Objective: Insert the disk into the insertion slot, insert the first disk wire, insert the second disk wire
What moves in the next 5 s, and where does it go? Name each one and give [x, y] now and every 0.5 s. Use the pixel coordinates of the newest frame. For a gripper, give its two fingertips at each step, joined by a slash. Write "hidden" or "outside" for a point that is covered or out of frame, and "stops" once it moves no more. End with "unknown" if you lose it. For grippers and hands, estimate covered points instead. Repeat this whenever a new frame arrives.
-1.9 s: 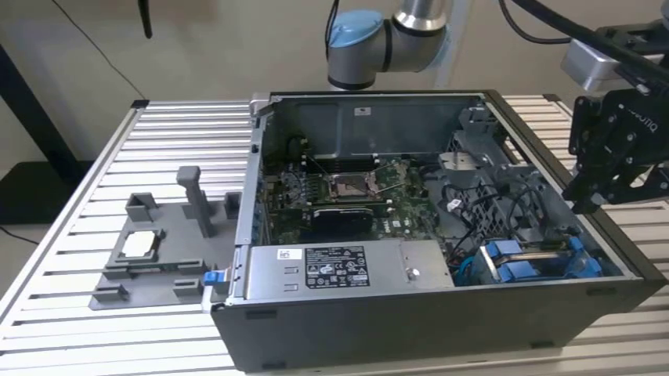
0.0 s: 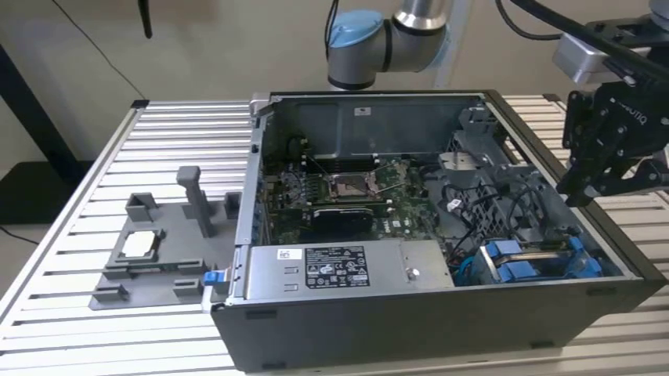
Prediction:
gripper: [565, 192]/[573, 204] [559, 188]/[567, 199] [553, 183]/[560, 194] [546, 179]/[554, 190] [540, 178]/[547, 189] [532, 178]/[539, 188] [525, 177]/[531, 188] [518, 177]/[525, 187] [511, 176]/[517, 187] [504, 175]/[510, 186] [503, 178]/[510, 188]

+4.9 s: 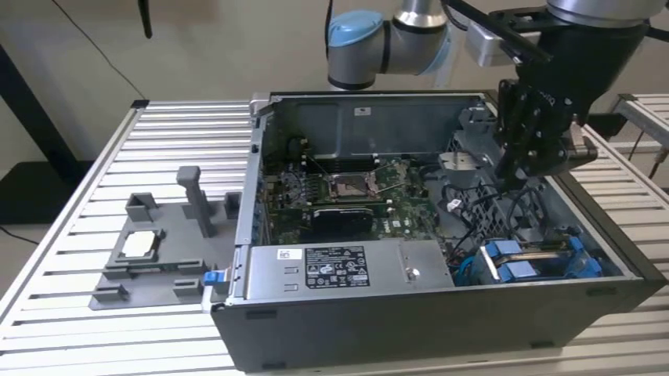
gripper: [503, 177]/[510, 187] [502, 179]/[509, 189] [497, 179]/[504, 189] [492, 180]/[500, 190] [490, 182]/[498, 191] [491, 184]/[498, 193] [492, 186]/[500, 196] stops

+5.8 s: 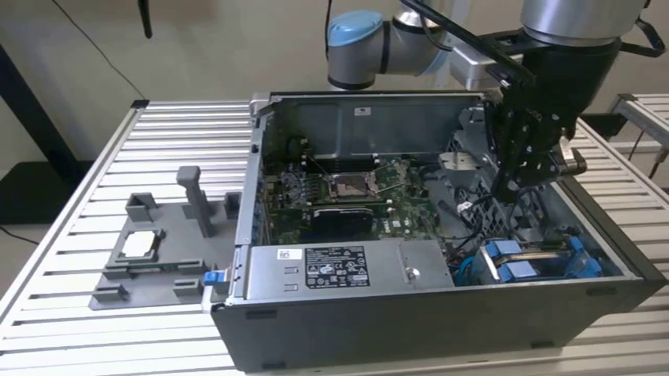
black disk cable: [473, 207] [475, 206] [478, 206] [483, 206] [487, 206] stops
gripper: [500, 195]/[502, 198] [503, 202]/[505, 205] [507, 207]/[509, 211] [513, 214]/[516, 218] [520, 219]/[522, 223] [521, 220]/[523, 224] [523, 223]/[525, 227] stops

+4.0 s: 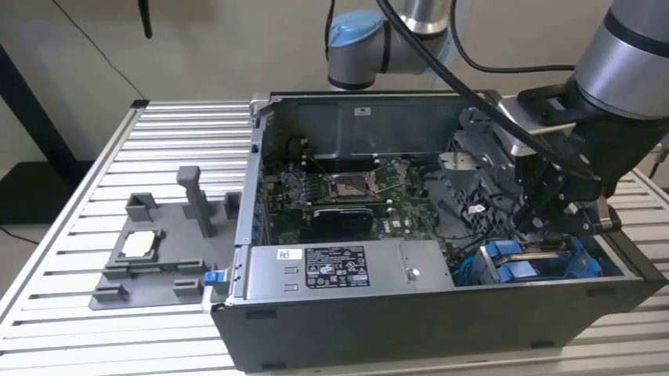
gripper: [521, 224]/[524, 228] [525, 227]/[527, 231] [524, 228]/[527, 232] [526, 230]/[528, 234] [528, 230]/[531, 234] [530, 232]/[533, 236] [531, 232]/[533, 236] [531, 232]/[533, 236] [532, 232]/[534, 236] [537, 231]/[539, 235] [537, 232]/[540, 236]

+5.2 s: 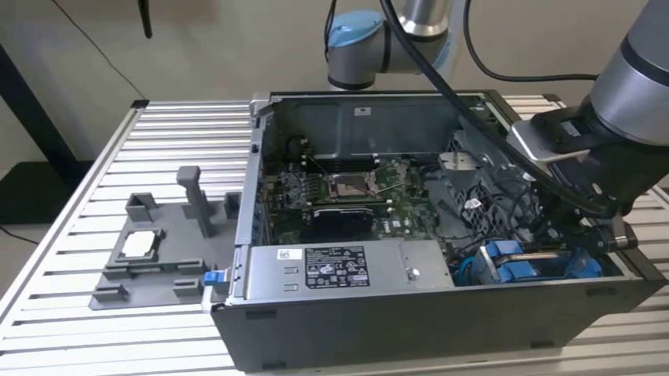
black disk cable: [489, 205] [489, 205] [489, 205] [488, 205] [485, 205] [478, 205] [474, 206] stops
gripper: [537, 232]/[540, 236] [537, 231]/[540, 235] [537, 231]/[540, 235] [538, 230]/[541, 235] [534, 224]/[540, 235] [533, 217]/[539, 228] [523, 212]/[529, 223] [518, 203]/[524, 214] [507, 191]/[512, 202] stops

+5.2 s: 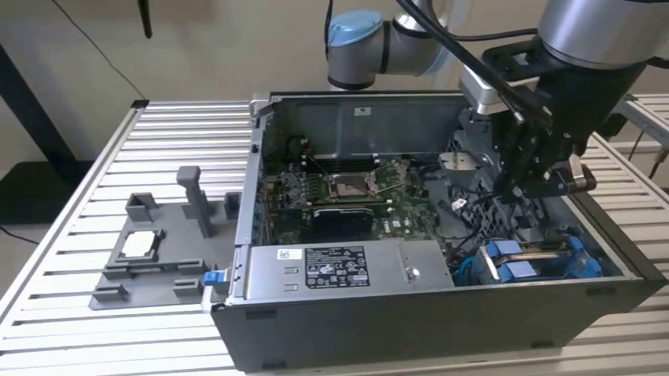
gripper: [501, 190]/[507, 200] [498, 188]/[504, 197] [500, 193]/[506, 202] [500, 197]/[507, 206] [499, 197]/[506, 205] [500, 195]/[507, 203] [499, 194]/[506, 203] [498, 195]/[505, 204] [499, 196]/[505, 203] [502, 199]/[505, 202] [508, 202]/[511, 206]

